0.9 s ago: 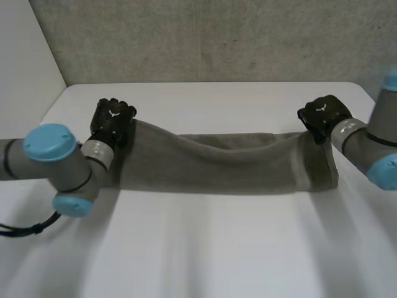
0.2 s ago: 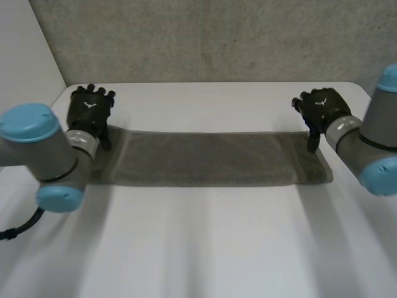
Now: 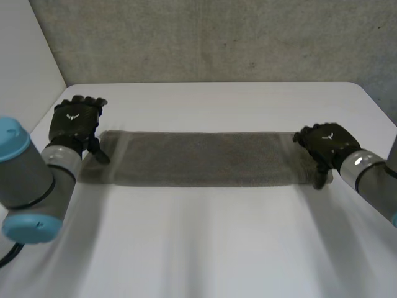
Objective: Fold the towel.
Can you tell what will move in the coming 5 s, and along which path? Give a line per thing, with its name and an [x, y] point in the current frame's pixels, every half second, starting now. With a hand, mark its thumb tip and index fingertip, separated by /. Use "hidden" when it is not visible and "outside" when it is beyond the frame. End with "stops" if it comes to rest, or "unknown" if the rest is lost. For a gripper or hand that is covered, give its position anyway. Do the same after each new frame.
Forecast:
grey towel: [208, 159] [208, 159] [208, 159] [206, 158] [236, 163] [215, 165] [207, 165] stops
left robot hand: [107, 161]/[105, 102] [115, 174]/[110, 114] [114, 176]/[109, 115] [115, 179]/[110, 118] [116, 168]/[108, 104] [124, 149]/[113, 82] [164, 162]/[162, 97] [192, 191]/[197, 132] [172, 181]/[169, 128] [151, 175]/[141, 126] [154, 175]/[144, 124]
right robot hand: [318, 187]/[295, 139] [333, 179]/[319, 152] [335, 184]/[322, 153] [326, 175]/[317, 157] [361, 145]/[350, 131] [205, 171]/[184, 151] [243, 198]/[216, 156] [272, 211]/[246, 163] [271, 215]/[245, 168] [271, 218]/[245, 171] [271, 206]/[249, 170]

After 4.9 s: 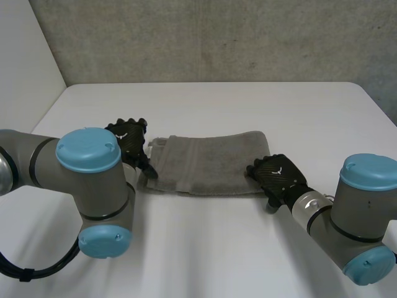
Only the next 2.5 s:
grey towel: [207, 165] [208, 166] [254, 186] [244, 194] [239, 194] [239, 194]
left robot hand: [155, 176]/[144, 122] [147, 171]/[145, 132] [132, 152]/[130, 114] [157, 155]/[154, 94] [208, 206]/[215, 143] [194, 166]/[193, 96]
right robot hand: [271, 210]/[247, 171] [271, 192]/[256, 167] [324, 178]/[308, 156] [266, 192]/[233, 154] [265, 210]/[243, 156] [272, 145]/[260, 79]

